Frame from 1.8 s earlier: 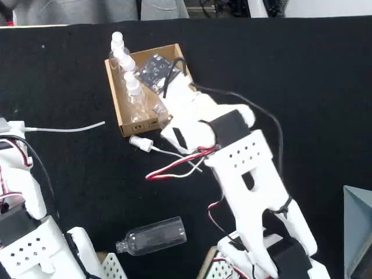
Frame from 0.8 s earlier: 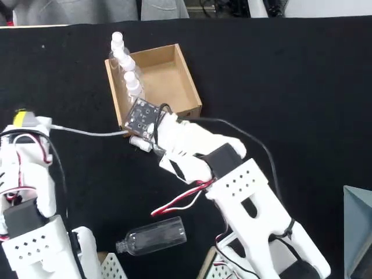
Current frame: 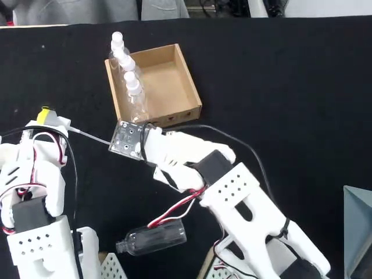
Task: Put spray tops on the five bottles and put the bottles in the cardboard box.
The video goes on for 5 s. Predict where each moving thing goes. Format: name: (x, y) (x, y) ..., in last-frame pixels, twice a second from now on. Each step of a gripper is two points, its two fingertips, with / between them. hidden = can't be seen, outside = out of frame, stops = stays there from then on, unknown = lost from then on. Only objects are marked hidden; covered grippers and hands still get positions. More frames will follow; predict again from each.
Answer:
clear plastic bottle: (164, 160) (164, 160) (164, 160) (162, 160) (160, 163) (159, 163) (159, 162) (159, 159) (159, 158) (159, 154) (159, 147)
white spray top with tube: (80, 132) (77, 133) (78, 133) (91, 137) (109, 139) (119, 140) (126, 140) (131, 140) (132, 140) (132, 133) (137, 121)
left gripper: (42, 115)/(46, 107) (37, 117)/(41, 110) (39, 117)/(43, 110) (59, 118)/(65, 111) (82, 118)/(89, 111) (95, 119)/(103, 113) (106, 122)/(113, 116) (113, 126)/(123, 119) (118, 128)/(131, 121) (115, 131)/(133, 119) (99, 133)/(122, 115)
right gripper: (153, 169)/(167, 145) (153, 169)/(167, 145) (152, 168)/(167, 144) (149, 168)/(163, 144) (145, 170)/(160, 146) (144, 169)/(160, 145) (144, 168)/(161, 144) (144, 165)/(162, 143) (143, 163)/(162, 141) (141, 159)/(163, 138) (141, 151)/(164, 132)

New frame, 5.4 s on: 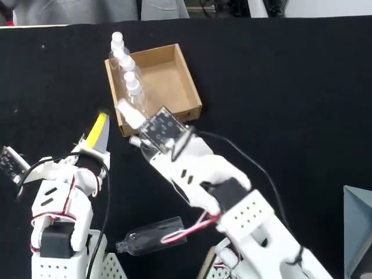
clear plastic bottle: (158, 146) (159, 148) (156, 154) (156, 156) (155, 153) (157, 148) (162, 143) (168, 129) (174, 116) (176, 103) (174, 91)
white spray top with tube: (139, 123) (139, 130) (138, 141) (147, 149) (151, 153) (154, 148) (159, 142) (166, 127) (173, 113) (177, 104) hidden
left gripper: (85, 133)/(105, 112) (85, 133)/(105, 112) (95, 129)/(118, 115) (110, 128)/(136, 120) (97, 127)/(124, 118) (67, 125)/(91, 110) (54, 132)/(74, 115) (54, 133)/(74, 116) (55, 133)/(74, 117) stops
right gripper: (142, 149)/(166, 131) (139, 152)/(165, 129) (137, 157)/(157, 131) (136, 158)/(155, 131) (136, 156)/(155, 130) (140, 152)/(161, 127) (144, 147)/(166, 121) (151, 132)/(173, 108) (157, 117)/(181, 95) (160, 102)/(184, 85) (159, 89)/(182, 77)

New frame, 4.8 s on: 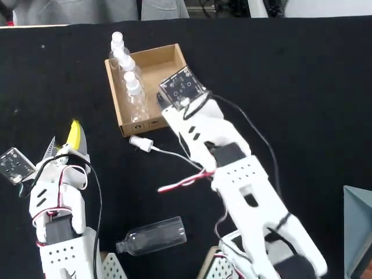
clear plastic bottle: (174, 96) (173, 85) (169, 74) (166, 70) (164, 68) (163, 65) (163, 63) (164, 62) (166, 63) (170, 65) (172, 68)
white spray top with tube: hidden hidden (164, 60) (163, 60) (161, 58) (159, 54) (159, 51) (160, 48) (163, 47) (170, 45) (175, 45)
right gripper: (158, 94)/(182, 81) (160, 83)/(182, 72) (157, 72)/(178, 63) (153, 69)/(174, 60) (152, 67)/(173, 59) (151, 63)/(172, 56) (151, 62)/(172, 56) (151, 62)/(173, 55) (153, 62)/(175, 56) (157, 67)/(178, 61) (161, 74)/(181, 67)

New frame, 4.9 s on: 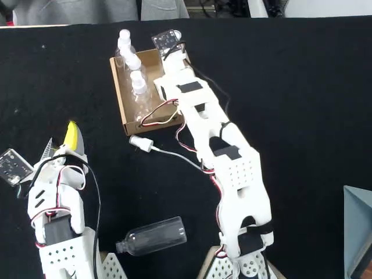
left gripper: (52, 137)/(71, 120) (52, 137)/(71, 120) (52, 137)/(71, 120) (52, 137)/(71, 120) (52, 137)/(71, 120) (51, 137)/(71, 121) (47, 138)/(67, 121) (40, 141)/(58, 123) (30, 143)/(48, 123) (24, 145)/(41, 124) (24, 145)/(41, 124)
right gripper: (160, 73)/(181, 66) (162, 76)/(182, 69) (162, 83)/(183, 72) (163, 87)/(184, 74) (165, 86)/(188, 73) (167, 91)/(193, 76) (166, 109)/(193, 90) (156, 145)/(182, 123) (154, 188)/(174, 161) (154, 225)/(164, 194) (158, 247)/(155, 214)

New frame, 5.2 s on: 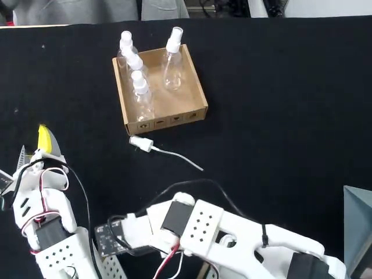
clear plastic bottle: (153, 237) (153, 240) (162, 227) (169, 202) (172, 183) (173, 184) (173, 184) (173, 184) (173, 184) (174, 181) (177, 171)
left gripper: (24, 145)/(41, 124) (24, 145)/(41, 124) (24, 145)/(41, 124) (24, 145)/(41, 124) (24, 145)/(41, 124) (24, 145)/(41, 124) (24, 145)/(41, 124) (24, 145)/(41, 124) (24, 145)/(41, 124) (26, 144)/(44, 124) (37, 142)/(55, 123)
right gripper: (159, 252)/(152, 220) (159, 252)/(152, 226) (166, 239)/(158, 213) (169, 215)/(167, 189) (168, 197)/(171, 169) (165, 196)/(172, 165) (164, 199)/(169, 167) (163, 199)/(166, 169) (164, 198)/(167, 170) (164, 194)/(169, 169) (166, 181)/(177, 159)

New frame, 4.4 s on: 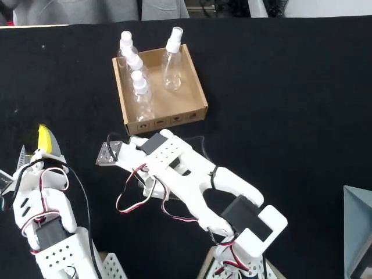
clear plastic bottle: (173, 184) (176, 173) (179, 162) (183, 151) (183, 150) (186, 147) stops
left gripper: (24, 145)/(41, 124) (34, 142)/(53, 123) (45, 140)/(65, 122) (56, 138)/(76, 121) (87, 151)/(109, 138) (99, 151)/(113, 144) (110, 156)/(122, 151) (115, 160)/(130, 152) (118, 161)/(132, 149) (121, 163)/(135, 144) (124, 165)/(138, 137)
right gripper: (163, 197)/(167, 171) (166, 184)/(175, 161) (168, 171)/(183, 150) (170, 158)/(191, 140) (170, 157)/(191, 139) (174, 153)/(195, 136) stops

